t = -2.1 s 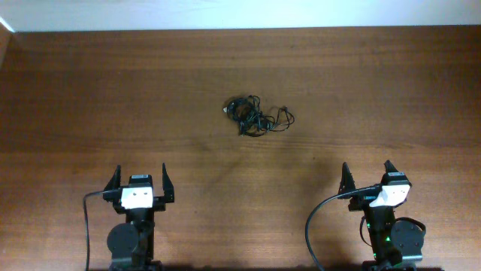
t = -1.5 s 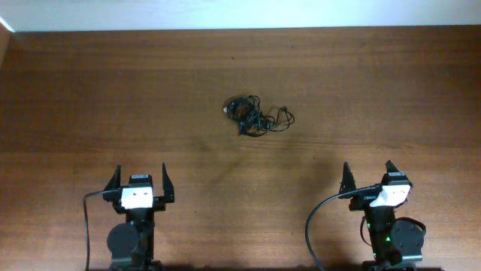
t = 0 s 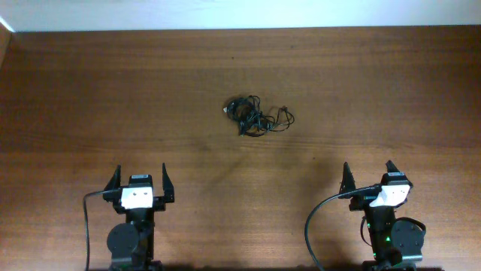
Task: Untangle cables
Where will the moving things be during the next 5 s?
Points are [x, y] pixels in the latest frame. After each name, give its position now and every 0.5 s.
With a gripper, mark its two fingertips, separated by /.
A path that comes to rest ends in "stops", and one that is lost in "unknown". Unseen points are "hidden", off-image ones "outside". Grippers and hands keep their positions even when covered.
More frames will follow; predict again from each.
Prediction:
short black cable: [254, 116] [254, 116] [254, 116] [254, 116] [254, 116] [254, 116] [254, 116] [254, 116] [255, 118] [263, 105] [264, 97]
long black USB cable: [257, 117] [257, 117] [257, 117] [257, 117] [257, 117] [257, 117] [257, 117] [257, 117] [259, 119] [266, 108] [267, 102]
thin black cable: [262, 118] [262, 118] [262, 118] [262, 118] [262, 118] [262, 118] [262, 118] [262, 118] [263, 121] [267, 110] [267, 104]
robot's left gripper: [121, 166]/[163, 165] [121, 166]/[163, 165] [120, 163]/[163, 162] [117, 146]/[162, 147] [146, 76]/[185, 87] [181, 83]/[208, 87] [224, 103]/[237, 102] [229, 114]/[236, 114] [234, 111]/[234, 111] [252, 76]/[252, 76] [245, 79]/[245, 79]
robot's right gripper: [347, 164]/[387, 162] [347, 164]/[387, 162] [347, 164]/[387, 162] [345, 164]/[386, 158] [353, 147]/[398, 141] [321, 118]/[355, 117] [319, 126]/[353, 125] [319, 128]/[352, 127] [317, 128]/[350, 129] [309, 101]/[334, 106] [264, 110]/[279, 112]

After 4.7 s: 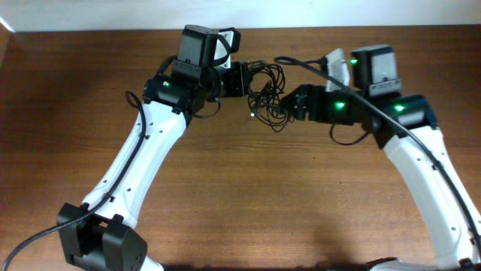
short black cable: [267, 95] [262, 99] [256, 89] [242, 84] [232, 97] [234, 125] [235, 147] [245, 124] [257, 102] [245, 85] [219, 69]
long black USB cable: [270, 99] [265, 103] [289, 100] [296, 103] [282, 116] [267, 133] [255, 148] [261, 126] [266, 105] [257, 95] [241, 90]
thin black cable: [270, 102] [265, 105] [263, 95] [255, 91] [246, 105] [243, 131] [240, 152] [249, 127] [260, 104] [248, 89] [222, 72]
robot's left gripper: [251, 77]/[251, 77] [248, 81]/[248, 81] [228, 79]/[228, 79] [192, 74]/[192, 74] [201, 87]/[201, 87] [209, 107]/[242, 112] [234, 132]/[246, 141] [236, 145]/[236, 145] [265, 81]/[265, 81] [274, 73]/[274, 73] [203, 37]/[203, 37]
robot's right gripper: [284, 102]/[305, 106] [273, 107]/[280, 108] [353, 103]/[353, 103] [385, 123]/[385, 123] [344, 138]/[344, 138] [319, 128]/[346, 136] [319, 127]/[345, 136] [319, 127]/[345, 136] [293, 100]/[308, 106] [265, 104]/[271, 108] [311, 137]/[311, 137]

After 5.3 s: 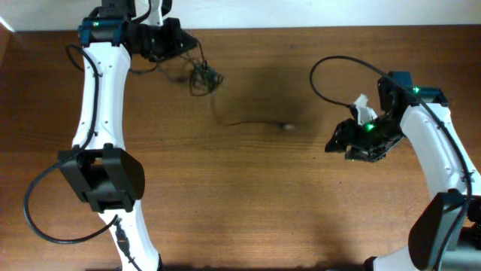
short black cable: [202, 75] [247, 95] [259, 104] [282, 119] [246, 150] [234, 160] [234, 160] [234, 160] [234, 160] [236, 145] [246, 112]
long black USB cable: [225, 99] [249, 126] [253, 123] [279, 121] [255, 152] [212, 161] [212, 161] [212, 161] [212, 161] [218, 148] [236, 119]
thin black cable: [204, 78] [251, 100] [264, 111] [292, 124] [253, 156] [252, 173] [252, 173] [252, 173] [252, 172] [251, 152] [255, 112]
robot's left gripper: [197, 42]/[197, 42] [249, 55]/[249, 55] [236, 62]/[236, 62] [185, 74]/[185, 74] [175, 88]/[197, 89] [197, 97]/[223, 101] [172, 114]/[207, 107] [211, 152]/[230, 155] [221, 159]/[233, 169] [223, 164]/[223, 164] [243, 103]/[243, 103]
robot's right gripper: [327, 149]/[345, 155] [266, 100]/[282, 96] [280, 95]/[280, 95] [345, 121]/[345, 121] [316, 130]/[337, 135] [310, 128]/[342, 135] [310, 127]/[344, 134] [310, 121]/[343, 128] [310, 121]/[343, 128] [309, 120]/[343, 127] [264, 106]/[287, 115]

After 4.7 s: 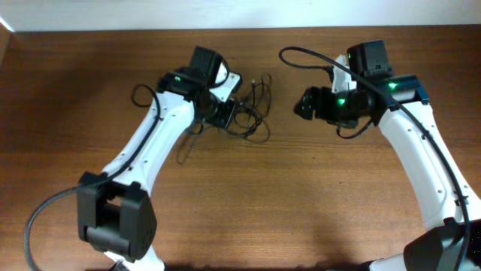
short black cable: [241, 115] [250, 111] [261, 118] [257, 110] [167, 97] [203, 94] [224, 94] [236, 94] [234, 96] [234, 100] [265, 115]
long black USB cable: [229, 124] [240, 116] [264, 130] [283, 131] [178, 105] [214, 114] [231, 112] [241, 111] [239, 112] [239, 114] [234, 105]
thin black cable: [249, 113] [259, 111] [284, 133] [304, 126] [171, 99] [201, 102] [224, 107] [238, 109] [236, 111] [236, 114] [269, 116]
robot's left gripper: [228, 118]/[228, 118] [250, 94]/[250, 94] [230, 91]/[230, 91] [190, 82]/[190, 82] [137, 74]/[137, 74] [216, 58]/[216, 58] [237, 51]/[237, 51] [237, 51]/[237, 51] [237, 51]/[237, 51] [237, 51]/[237, 51] [196, 66]/[196, 66]
robot's right gripper: [295, 109]/[323, 116] [257, 116]/[272, 122] [293, 119]/[293, 119] [320, 124]/[320, 124] [345, 120]/[348, 121] [308, 104]/[324, 107] [281, 94]/[299, 100] [256, 92]/[270, 98] [243, 104]/[254, 108] [244, 114]/[244, 114] [275, 109]/[276, 109]

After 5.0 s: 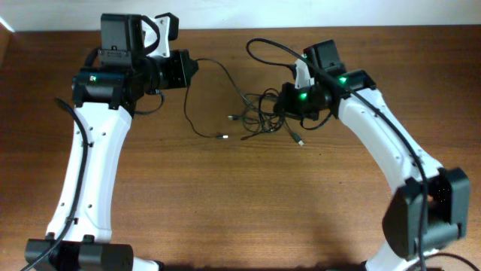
short black cable: [265, 115] [278, 124] [289, 127] [296, 129] [300, 125] [299, 125] [299, 124] [289, 122] [276, 120] [263, 117] [261, 117]
long black USB cable: [234, 105] [242, 111] [246, 114] [248, 117] [259, 111] [259, 112] [259, 112] [255, 111] [250, 109] [245, 108] [243, 108]
thin black cable: [269, 116] [285, 126] [296, 129] [303, 131] [307, 125] [306, 125] [306, 124] [299, 124] [291, 124] [282, 124] [280, 123]
robot's left gripper: [196, 66]/[196, 66] [197, 74]/[197, 74] [199, 78]/[199, 78] [199, 80]/[199, 80] [186, 79]/[204, 82] [188, 78]/[215, 82] [252, 74]/[270, 83] [275, 100]/[283, 103] [251, 80]/[251, 80] [232, 81]/[232, 81] [234, 84]/[234, 84]
robot's right gripper: [275, 109]/[276, 109] [295, 119]/[295, 119] [297, 124]/[297, 124] [311, 122]/[311, 122] [313, 110]/[313, 110] [312, 110]/[312, 110] [312, 110]/[312, 110] [312, 108]/[312, 108] [318, 115]/[321, 116] [310, 114]/[329, 116] [305, 110]/[325, 113]

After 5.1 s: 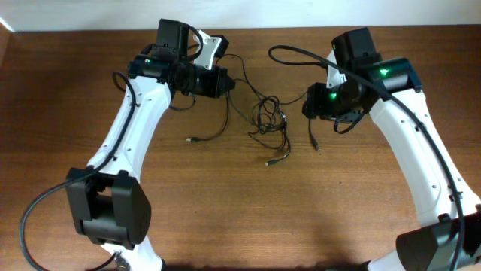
short black cable: [261, 117] [264, 117] [264, 116] [264, 114] [262, 110] [257, 99] [214, 86] [174, 83] [57, 86] [34, 109] [4, 136]
long black USB cable: [243, 108] [246, 109] [246, 108] [246, 107] [247, 105] [265, 104] [294, 112] [305, 119] [273, 114] [266, 113] [266, 114]
thin black cable: [280, 123] [281, 126] [281, 125] [280, 123] [283, 120] [313, 110] [367, 114] [389, 126] [332, 118] [321, 116] [322, 117]
robot's left gripper: [234, 84]/[234, 84] [241, 87]/[241, 87] [238, 86]/[238, 86] [240, 84]/[240, 84] [236, 84]/[236, 84] [187, 84]/[187, 84] [153, 84]/[153, 84] [127, 85]/[127, 85] [25, 50]/[25, 50] outside outside
robot's right gripper: [304, 110]/[324, 113] [302, 107]/[321, 109] [295, 102]/[314, 106] [273, 110]/[289, 113] [278, 109]/[278, 109] [334, 98]/[334, 98] [376, 98]/[376, 98] [409, 106]/[410, 106] [338, 97]/[338, 97] [323, 99]/[323, 99] [323, 100]/[323, 100]

